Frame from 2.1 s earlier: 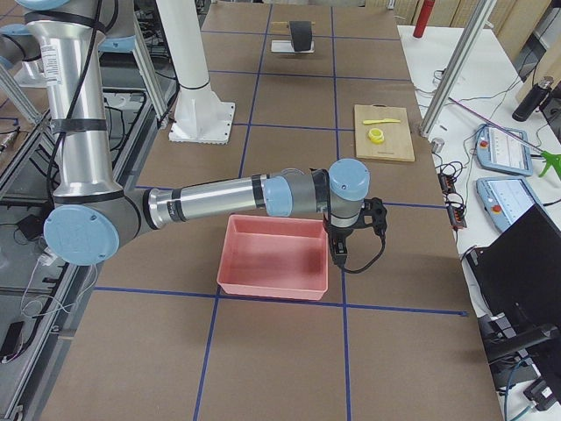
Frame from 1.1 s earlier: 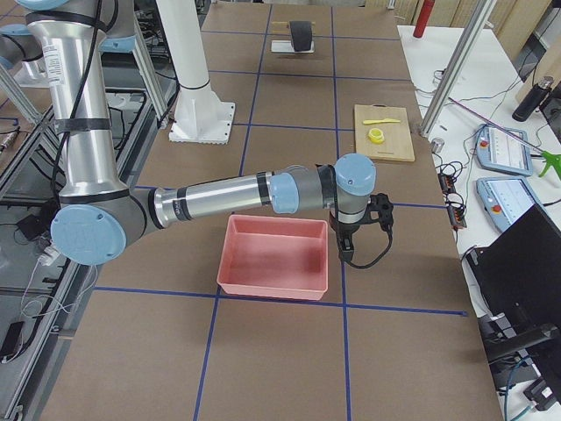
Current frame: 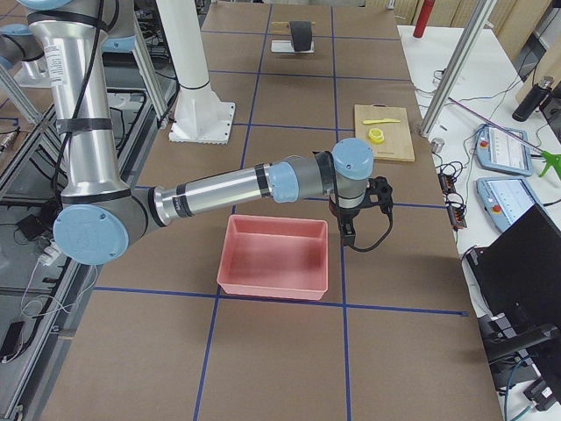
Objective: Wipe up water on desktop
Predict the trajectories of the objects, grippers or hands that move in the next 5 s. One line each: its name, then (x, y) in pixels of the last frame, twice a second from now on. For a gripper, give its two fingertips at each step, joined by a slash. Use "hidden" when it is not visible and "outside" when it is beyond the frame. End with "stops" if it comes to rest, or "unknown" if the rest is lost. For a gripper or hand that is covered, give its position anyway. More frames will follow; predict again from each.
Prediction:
dark gray cloth: (301, 36) (301, 36) (301, 36) (301, 36) (301, 36) (301, 35) (303, 34) (308, 32) (312, 31) (313, 42) (310, 68)
robot's left gripper: outside outside/(322, 2) (309, 8)/(310, 14) (302, 16)/(303, 22) (299, 18)/(300, 24) (299, 22)/(299, 24) (299, 23)/(299, 23) (300, 21)/(300, 21) (304, 18)/(304, 18) (318, 26)/(319, 26) (313, 58)/(313, 58)
robot's right gripper: (338, 211)/(344, 240) (337, 211)/(343, 239) (334, 209)/(342, 237) (327, 209)/(336, 237) (327, 206)/(332, 234) (326, 206)/(331, 234) (326, 206)/(331, 234) (327, 204)/(331, 231) (332, 179)/(334, 204) (320, 129)/(322, 149) (293, 90)/(297, 109)

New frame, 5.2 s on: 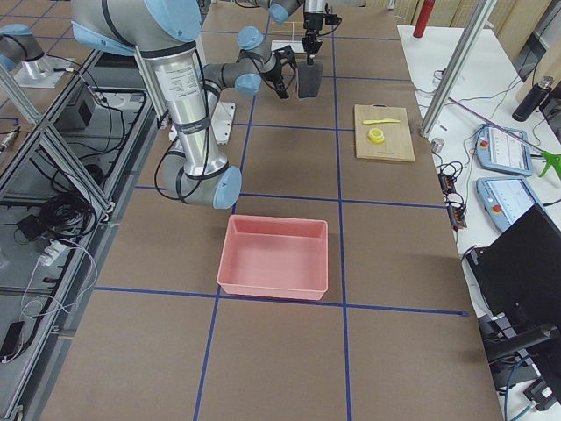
dark gray cloth: (309, 80) (301, 85) (297, 87) (292, 88) (288, 87) (286, 85) (283, 89) (282, 94) (285, 95) (285, 114) (285, 140)
robot's left gripper: (309, 65)/(310, 65) (302, 71)/(303, 71) (297, 73)/(297, 73) (291, 73)/(292, 73) (289, 73)/(289, 73) (288, 73)/(289, 73) (298, 56)/(307, 55) (318, 26)/(328, 25) (321, 21)/(329, 20) (324, 20)/(332, 20) (326, 18)/(335, 18)
robot's right gripper: (282, 82)/(287, 98) (280, 74)/(286, 90) (279, 75)/(286, 90) (278, 78)/(284, 91) (279, 80)/(283, 88) (280, 81)/(280, 82) (279, 85)/(280, 86) (274, 89)/(274, 90) (281, 91)/(281, 92) (283, 106)/(283, 107) (282, 140)/(282, 141)

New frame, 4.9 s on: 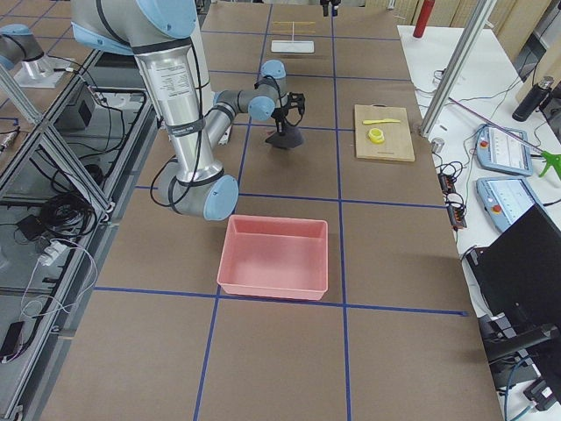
dark gray cloth: (285, 137) (286, 168) (288, 153) (291, 132) (289, 157) (290, 153) (290, 143) (291, 163) (291, 184) (292, 205) (291, 226)
robot's left gripper: (326, 18)/(334, 18) (328, 16)/(337, 15) (331, 13)/(339, 13) (331, 13)/(339, 12) (332, 12)/(340, 12) (332, 12)/(340, 12) (332, 14)/(340, 14) (332, 14)/(341, 14) (333, 13)/(341, 13) (336, 7)/(342, 8) outside/(335, 1)
robot's right gripper: (281, 136)/(281, 137) (282, 171)/(283, 172) (287, 147)/(288, 148) (289, 130)/(289, 130) (287, 155)/(288, 156) (287, 128)/(287, 129) (288, 137)/(289, 138) (290, 148)/(290, 150) (293, 158)/(293, 159) (288, 215)/(288, 217) (285, 242)/(286, 246)

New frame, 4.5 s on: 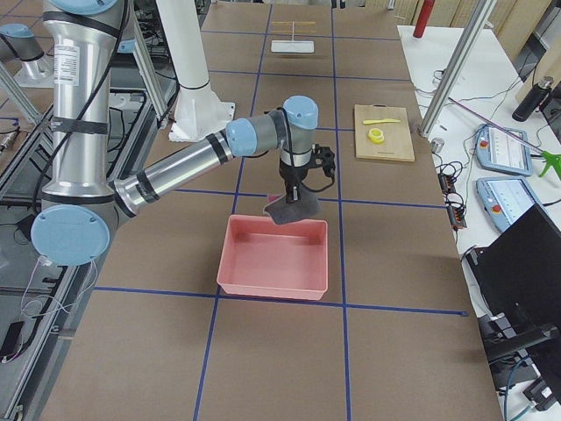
dark gray cloth: (292, 206) (291, 227) (290, 248) (288, 270) stops
robot's left gripper: (336, 6)/(342, 8) outside/(334, 0) outside/(319, 0) outside/(309, 3) outside/(309, 4) outside/(315, 5) (332, 0)/(332, 7) outside/(333, 4) outside/(334, 2) stops
robot's right gripper: (287, 219)/(288, 221) (285, 241)/(286, 247) (288, 229)/(294, 253) (294, 223)/(299, 249) (295, 220)/(299, 246) (301, 226)/(305, 252) (316, 238)/(319, 266) (312, 255)/(313, 286) (311, 257)/(311, 288) (321, 251)/(322, 282) (327, 243)/(330, 274)

